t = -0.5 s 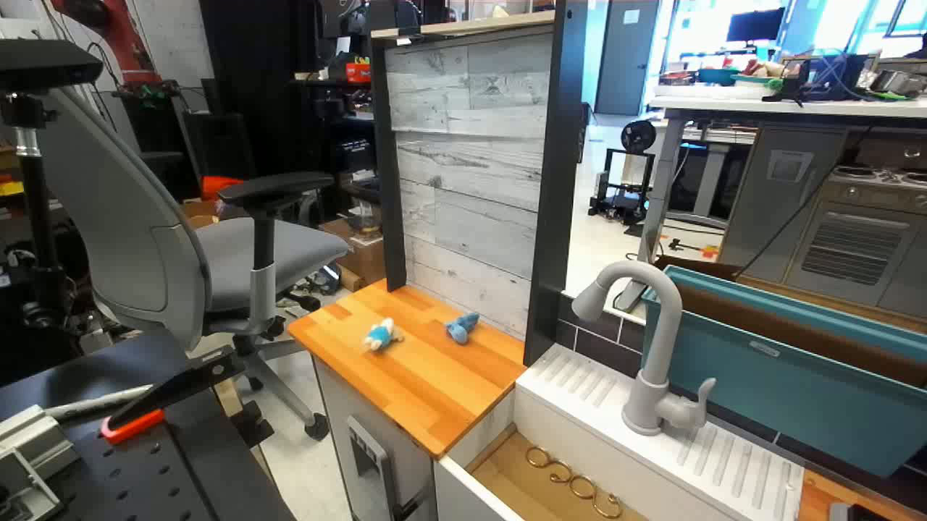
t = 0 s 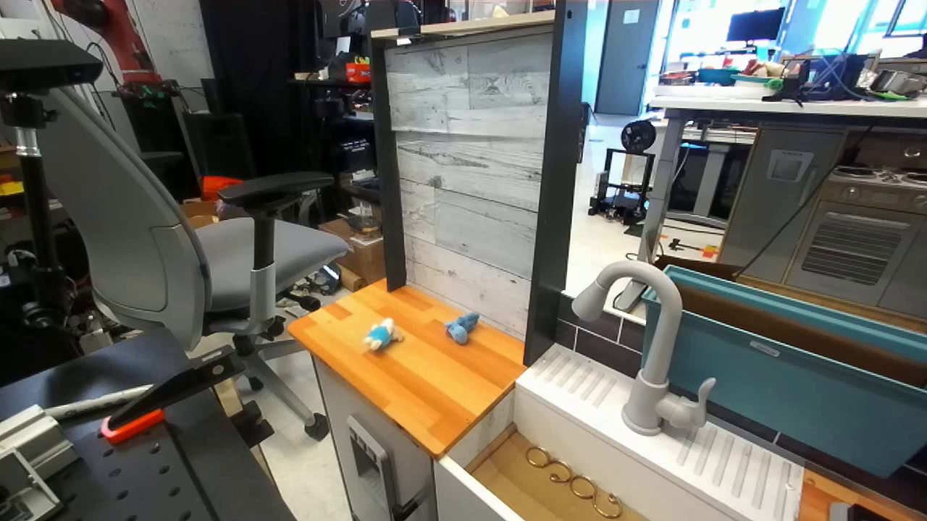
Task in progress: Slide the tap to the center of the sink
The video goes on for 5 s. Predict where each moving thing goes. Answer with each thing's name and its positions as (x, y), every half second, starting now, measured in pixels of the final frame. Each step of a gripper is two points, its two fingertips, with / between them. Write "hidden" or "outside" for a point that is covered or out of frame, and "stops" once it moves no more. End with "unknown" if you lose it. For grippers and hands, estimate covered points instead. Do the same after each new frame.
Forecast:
gripper: outside outside outside (563, 142)/(451, 128) (591, 257)/(494, 232) (611, 323)/(532, 287) (613, 325)/(551, 293) (624, 306)/(570, 276) (638, 314)/(588, 283) (625, 338)/(581, 301) (628, 334)/(584, 299)

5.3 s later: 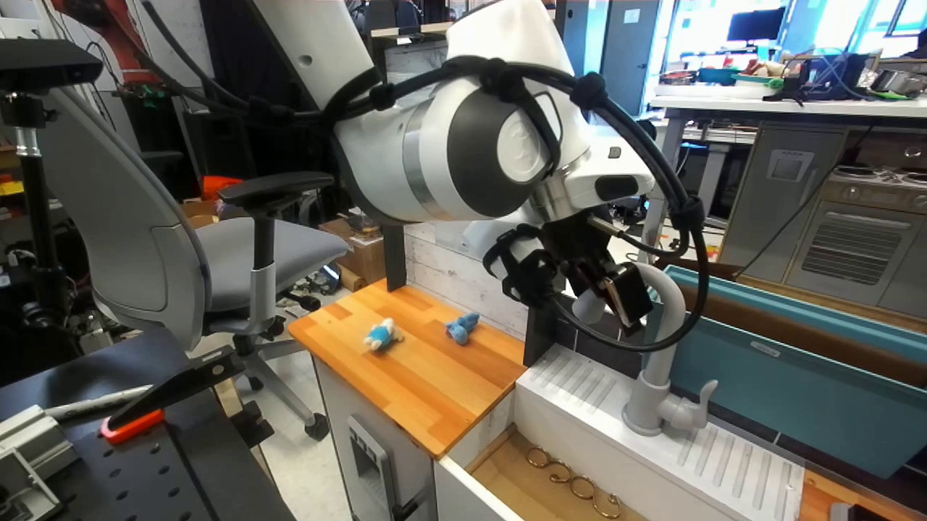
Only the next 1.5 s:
gray toy faucet: (646, 347) (645, 353) hidden (659, 365)
gripper: (631, 331)/(585, 297) (641, 392)/(588, 343) outside/(723, 461) (628, 443)/(544, 373)

